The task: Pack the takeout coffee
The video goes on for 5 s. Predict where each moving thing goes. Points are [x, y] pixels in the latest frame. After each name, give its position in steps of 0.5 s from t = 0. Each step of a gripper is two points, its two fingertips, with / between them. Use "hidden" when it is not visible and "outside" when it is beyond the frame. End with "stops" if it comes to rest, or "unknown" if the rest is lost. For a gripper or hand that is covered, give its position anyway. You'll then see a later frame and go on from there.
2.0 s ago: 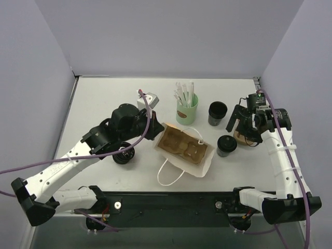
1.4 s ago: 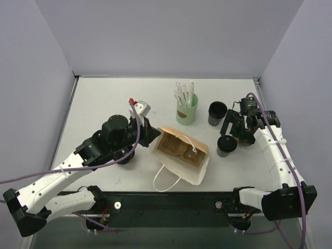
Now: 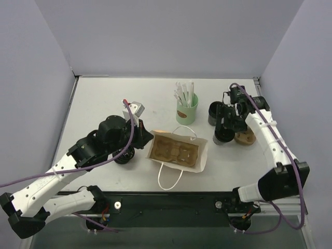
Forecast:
brown paper bag: [177, 151] [177, 151] [177, 152] [176, 157] [176, 159] [175, 159] [176, 160] [176, 158] [175, 158] [174, 157] [172, 154]
black lidded coffee cup: [223, 135] [205, 123] [168, 138] [171, 144] hidden hidden hidden hidden hidden hidden hidden
left gripper: [154, 136]/[153, 138] [154, 136]/[153, 138] [154, 137]/[153, 139] [156, 140]/[155, 142] [152, 143]/[151, 145] [152, 145]/[150, 147] [153, 146]/[152, 149] [154, 145]/[153, 147] [152, 145]/[151, 147] [151, 145]/[150, 147] [150, 143]/[149, 145]
right gripper: [216, 130]/[233, 132] [212, 113]/[212, 134] [178, 127]/[172, 149] [175, 135]/[169, 153] [177, 146]/[169, 161] [180, 148]/[172, 163] [181, 150]/[174, 164] [181, 148]/[173, 163] [179, 147]/[172, 162] [177, 146]/[170, 161] [177, 144]/[170, 159]

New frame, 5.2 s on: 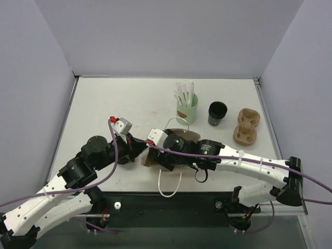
brown paper bag: [171, 151] [172, 151] [172, 150] [171, 152] [171, 152] [172, 151] [172, 148] [173, 146] [172, 146] stops
right gripper: [177, 141]/[170, 157] [176, 140]/[172, 158] [176, 141]/[174, 159] [175, 142]/[173, 160] [176, 142]/[173, 160] [178, 141]/[175, 158] [180, 138]/[176, 156] [182, 136]/[178, 153] [181, 134]/[177, 151] [180, 132]/[176, 148] [180, 131]/[176, 147]

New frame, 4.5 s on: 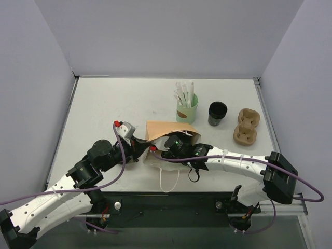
brown paper bag: [172, 145] [171, 144] [171, 144] [172, 146] [174, 145] [176, 144] [177, 145] [178, 147] [179, 147] [178, 142] [178, 142]
brown pulp cup carrier: hidden hidden hidden hidden hidden [175, 146] [176, 148] [177, 150] [177, 153] hidden hidden
left gripper: [151, 142]/[150, 144] [151, 141]/[150, 143] [152, 141]/[151, 143] [153, 140]/[152, 142] [154, 140]/[153, 142] [156, 140]/[155, 142] [157, 140]/[156, 142] [158, 140]/[157, 142] [158, 136]/[157, 138] [156, 123]/[156, 126] [143, 113]/[153, 125]
right gripper: [180, 132]/[176, 148] [180, 131]/[176, 147] [180, 130]/[177, 146] [183, 130]/[178, 147] [185, 131]/[179, 149] [186, 130]/[179, 151] [187, 134]/[180, 155] [188, 138]/[180, 159] [171, 148]/[182, 164] [168, 137]/[181, 149] [194, 96]/[205, 98]

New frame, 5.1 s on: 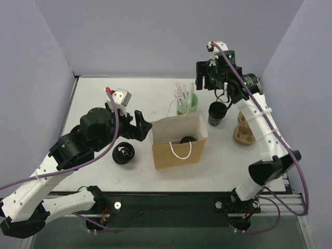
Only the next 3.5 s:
white wrapped straw: [191, 99] [191, 99] [192, 98] [198, 91] [202, 90] [189, 113] [173, 138] [180, 140]
left gripper: [141, 112]/[152, 126] [135, 115]/[147, 130] [133, 116]/[146, 132] [135, 115]/[146, 131] [133, 115]/[144, 129] [126, 119]/[141, 130] [122, 123]/[137, 133] [119, 124]/[137, 133]
right gripper: [199, 89]/[210, 89] [194, 86]/[201, 86] [193, 84]/[197, 84] [202, 75]/[205, 77] [212, 69]/[215, 73] [200, 92]/[203, 96] [168, 113]/[175, 127] [204, 121]/[210, 136]

